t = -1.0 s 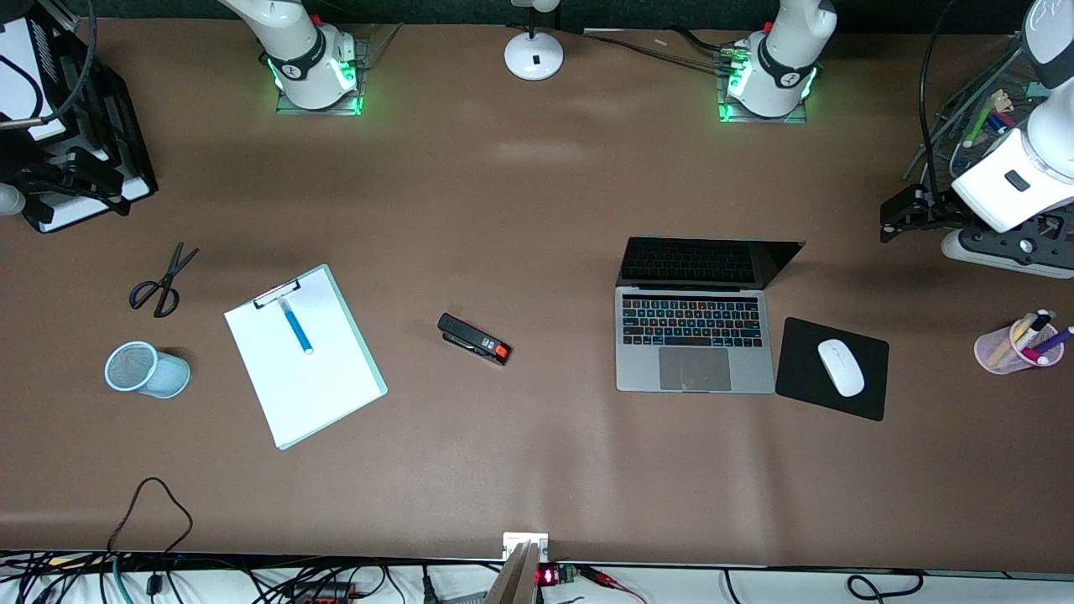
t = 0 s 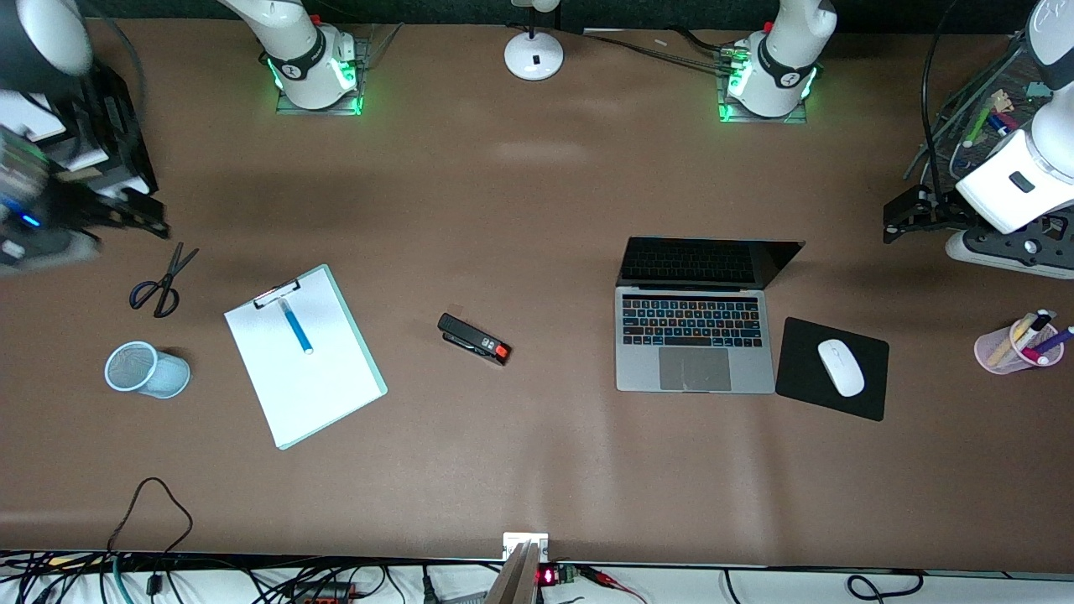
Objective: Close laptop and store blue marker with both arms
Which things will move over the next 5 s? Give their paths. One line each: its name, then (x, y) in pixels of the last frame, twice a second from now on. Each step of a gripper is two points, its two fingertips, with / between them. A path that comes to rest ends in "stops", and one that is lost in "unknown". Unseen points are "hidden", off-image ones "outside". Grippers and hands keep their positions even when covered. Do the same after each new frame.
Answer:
blue marker: (295, 325) (295, 325) (295, 325) (295, 325) (292, 328) (283, 335) (256, 338) (147, 355) (122, 361) (117, 358) (127, 362)
silver laptop: (698, 314) (698, 314) (698, 314) (698, 314) (698, 314) (698, 314) (698, 314) (698, 315) (695, 327) (695, 339) (696, 339)
robot's left gripper: (886, 238)/(955, 251) (883, 242)/(951, 254) (878, 253)/(921, 261) (888, 252)/(888, 252) (850, 228)/(851, 228) (764, 224)/(765, 224) (708, 228)/(709, 228) (704, 240)/(705, 240) (699, 270)/(699, 270) (696, 307)/(697, 307) (694, 347)/(695, 347)
robot's right gripper: (101, 246)/(164, 234) (226, 325)/(260, 307) (269, 354)/(290, 336) (293, 356)/(310, 340) (298, 357)/(312, 343) (302, 355)/(308, 350) (264, 369)/(271, 363) (183, 371)/(190, 363) (137, 378)/(143, 368) (125, 370)/(131, 361) (134, 370)/(140, 360)

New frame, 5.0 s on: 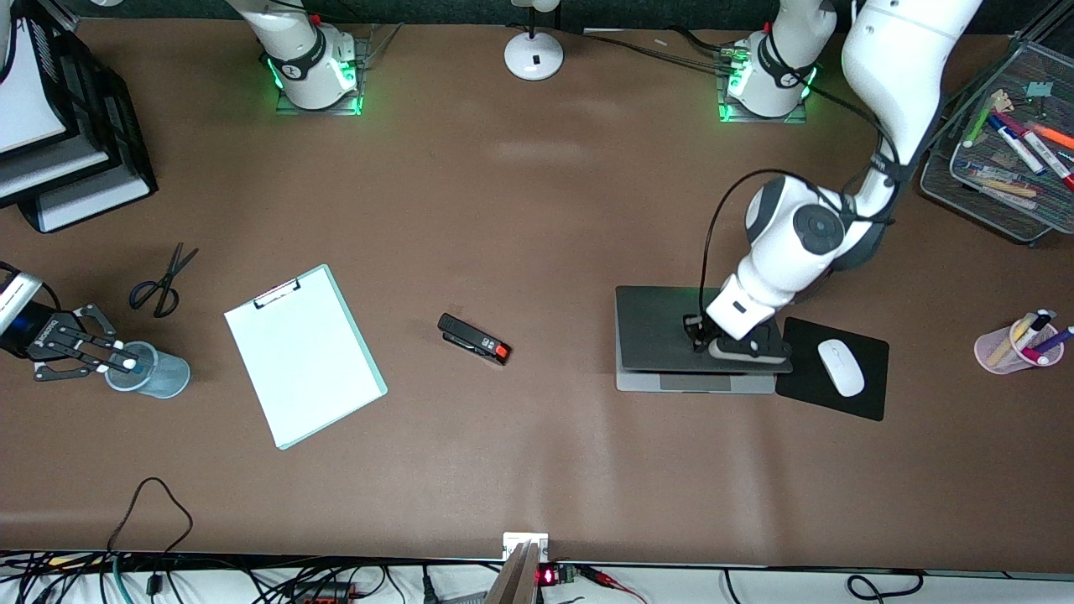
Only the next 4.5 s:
blue marker: (127, 362) (157, 369) stops
robot's left gripper: (694, 347)/(695, 347) (692, 373)/(692, 373) (691, 378)/(691, 378) (713, 376)/(713, 376) (756, 330)/(756, 330) (785, 287)/(810, 290) (793, 263)/(859, 271) (836, 245)/(901, 253) (858, 232)/(924, 238) (852, 229)/(919, 236)
robot's right gripper: (134, 370)/(140, 360) (102, 374)/(126, 336) (102, 371)/(134, 323) (132, 334)/(180, 301) (163, 269)/(219, 259) (156, 243)/(218, 239) (132, 208)/(196, 205) (107, 225)/(172, 225) (97, 216)/(163, 216) (102, 206)/(167, 205)

